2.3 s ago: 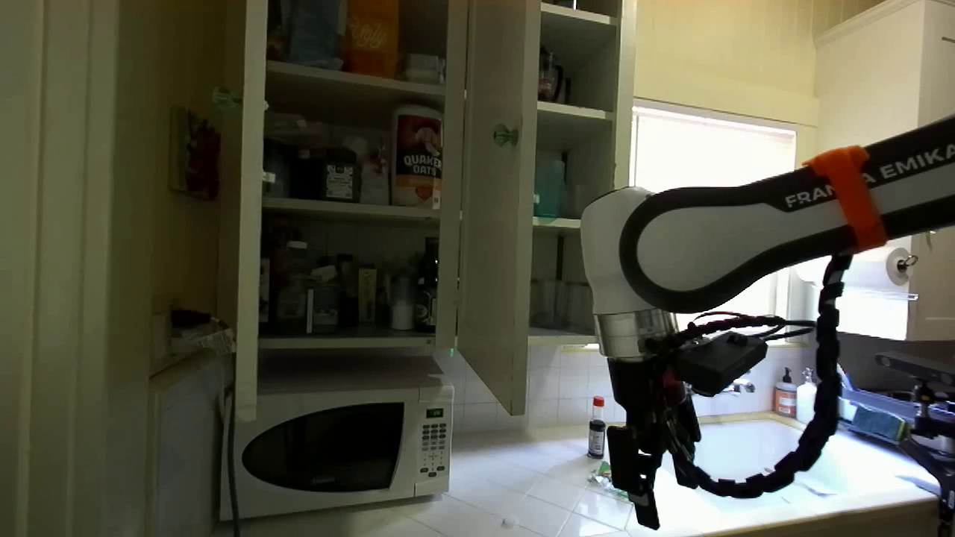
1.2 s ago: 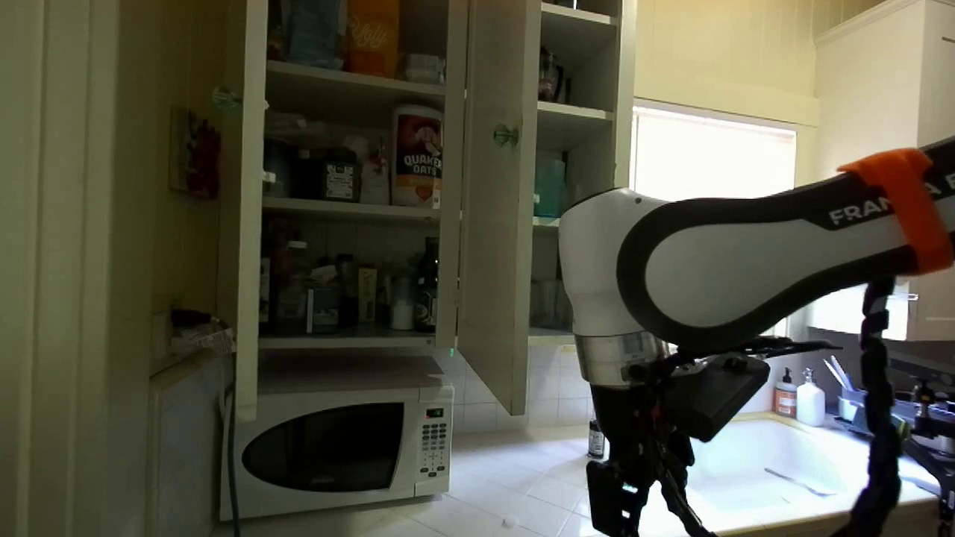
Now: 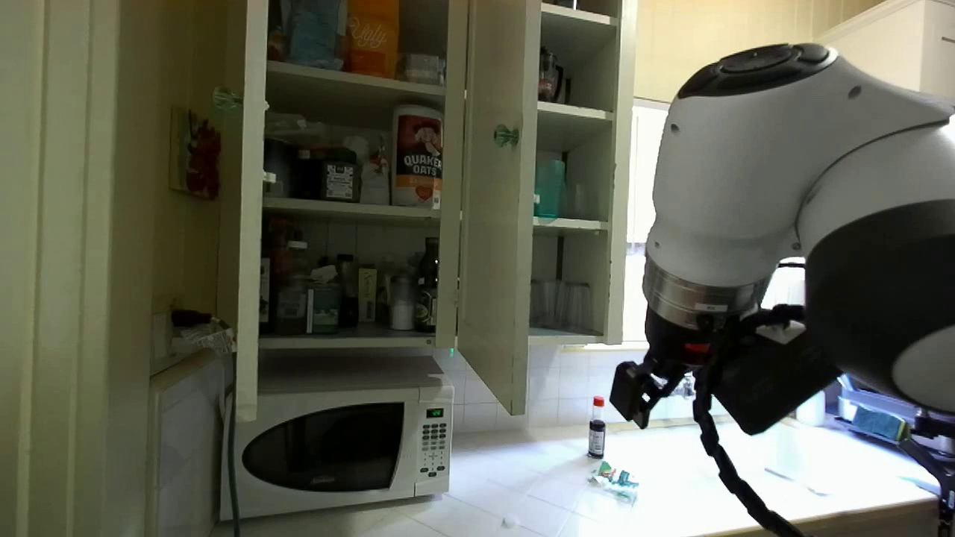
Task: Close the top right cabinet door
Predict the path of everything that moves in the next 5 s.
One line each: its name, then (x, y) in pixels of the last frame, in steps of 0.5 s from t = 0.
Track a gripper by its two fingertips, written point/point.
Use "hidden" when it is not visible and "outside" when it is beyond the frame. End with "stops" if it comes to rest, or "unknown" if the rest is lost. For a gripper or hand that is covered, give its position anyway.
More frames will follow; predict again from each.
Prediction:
cream cabinet door: (498, 194) (498, 194) (498, 194) (498, 194) (498, 194) (498, 194) (504, 193) (513, 192) (522, 191) stops
gripper: (695, 379)/(637, 417) (629, 323)/(588, 357) (622, 321)/(583, 355) (604, 298)/(560, 327) (586, 275)/(541, 300) (554, 271)/(510, 298) (559, 253)/(513, 278) (637, 232)/(579, 249) (724, 238)/(660, 251) (679, 236)/(616, 256) (623, 235)/(572, 256)

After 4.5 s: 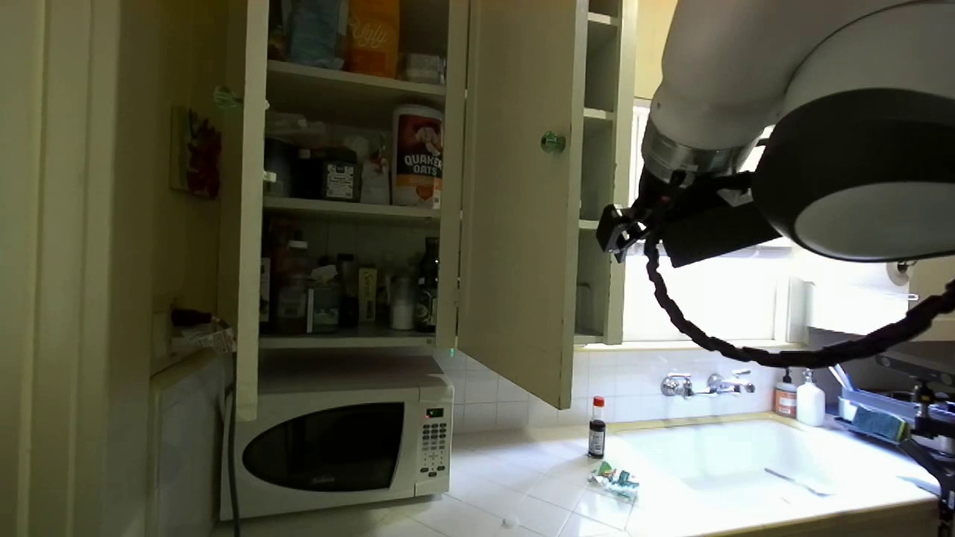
cream cabinet door: (522, 191) (522, 191) (518, 191) (514, 192) (512, 192) (510, 192) (509, 192) (507, 192) (505, 193) (496, 194) (487, 196)
gripper: (682, 236)/(619, 256) (627, 234)/(575, 255) (596, 241)/(550, 267) (596, 232)/(550, 260) (601, 203)/(557, 236) (592, 211)/(550, 246) (578, 214)/(537, 251) (567, 194)/(525, 235) (561, 192)/(522, 236) (534, 200)/(506, 252) (516, 203)/(496, 261)

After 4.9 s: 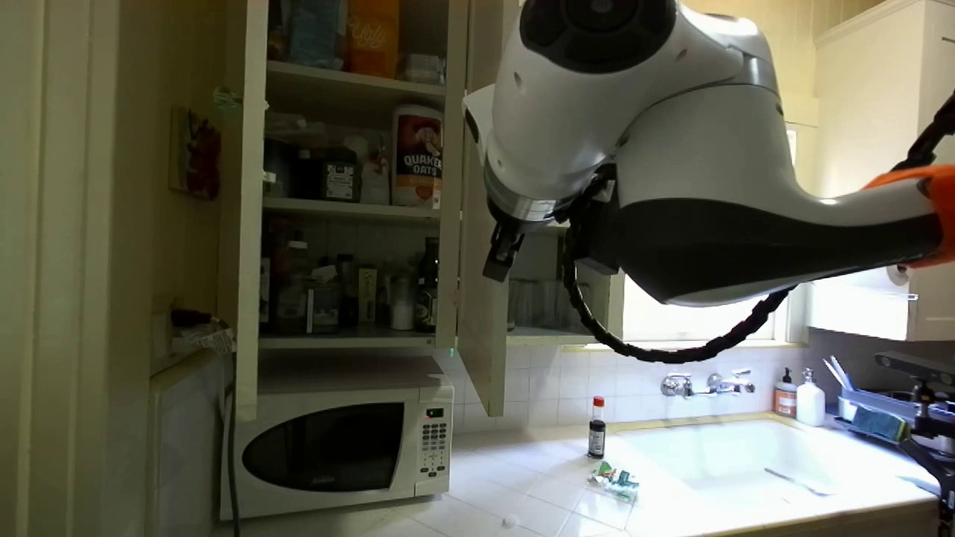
cream cabinet door: (488, 195) (482, 197) (482, 197) (489, 196) (510, 192) (532, 188) (545, 184) (552, 181) stops
gripper: (517, 203)/(497, 261) (493, 198)/(480, 264) (475, 203)/(469, 268) (480, 208)/(474, 270) (492, 207)/(485, 266) (563, 210)/(550, 266) (664, 206)/(642, 256) (632, 200)/(605, 250) (629, 210)/(593, 247) (619, 217)/(579, 234) (619, 224)/(578, 238)

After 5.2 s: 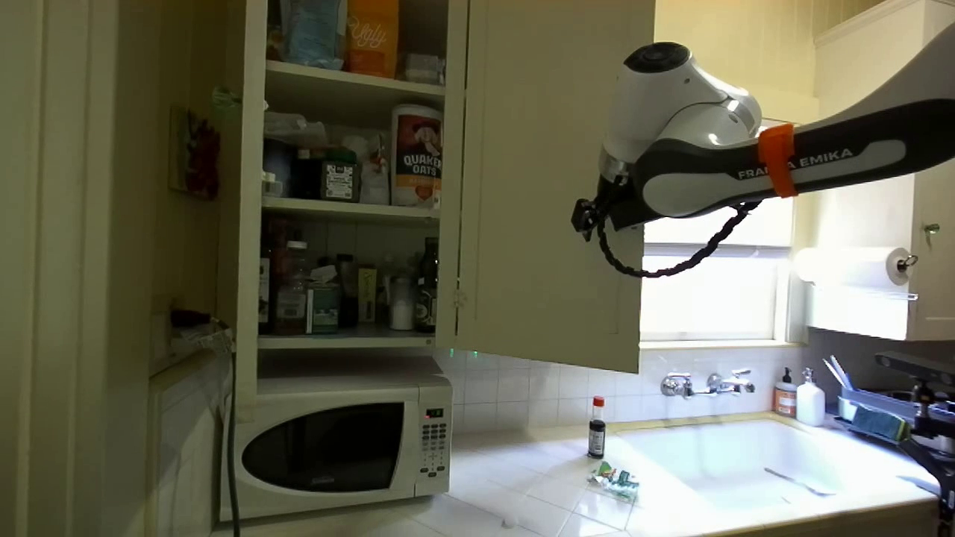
gripper: (633, 224)/(590, 236) (631, 214)/(590, 221) (603, 218)/(566, 219) (606, 214)/(571, 210) (590, 218)/(558, 209) (583, 203)/(553, 192) (593, 212)/(567, 195) (588, 227)/(560, 212) (583, 232)/(552, 222) (606, 279)/(572, 279) (619, 296)/(583, 302)

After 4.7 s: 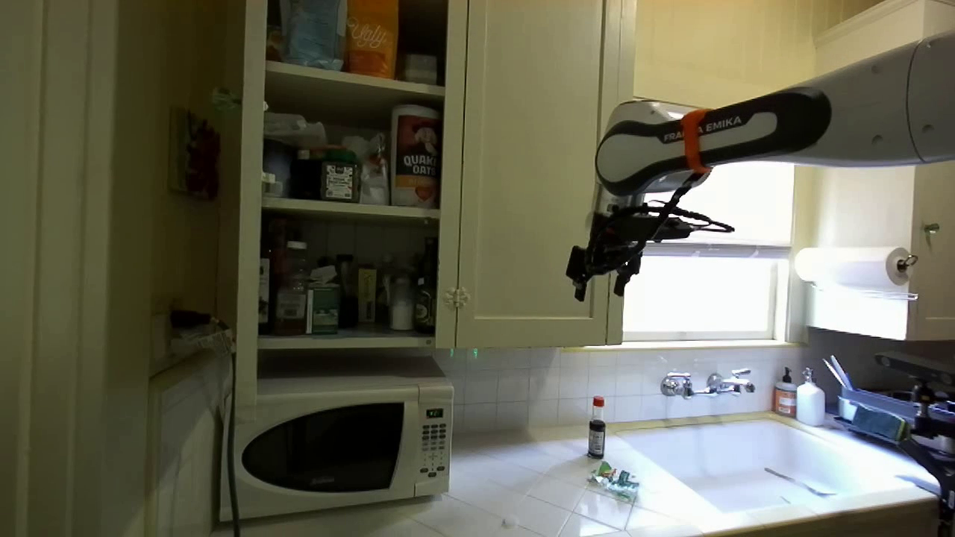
gripper: (618, 294)/(582, 299) (610, 297)/(575, 304) (522, 310)/(496, 322) (463, 311)/(447, 329) (459, 309)/(443, 328) (445, 293)/(428, 310) (406, 305)/(387, 319) (387, 318)/(368, 333) (390, 306)/(361, 317) (383, 309)/(350, 319) (379, 308)/(346, 318)

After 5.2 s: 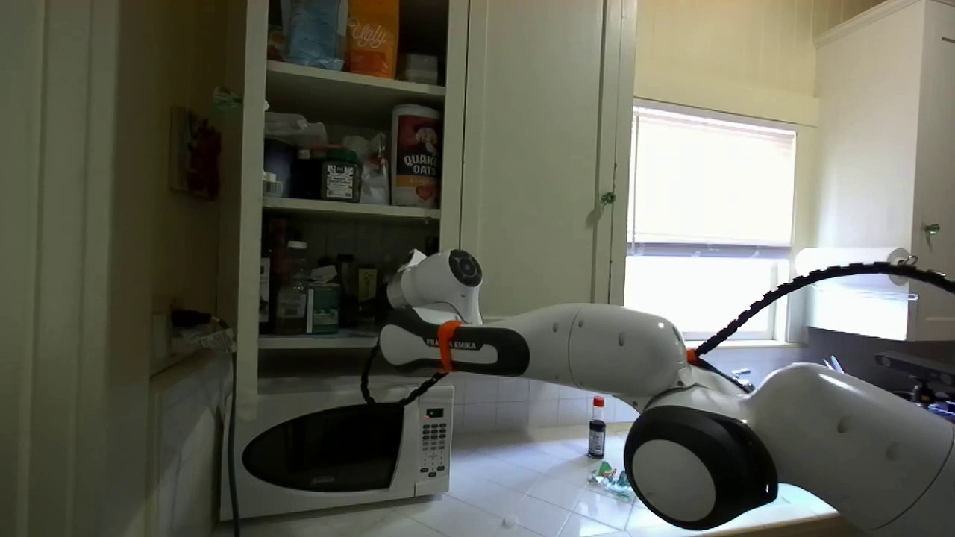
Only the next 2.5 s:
gripper: (379, 308)/(346, 318) (381, 289)/(347, 299) (357, 290)/(329, 296) (347, 292)/(337, 293) (350, 325)/(325, 335) (321, 313)/(289, 333)

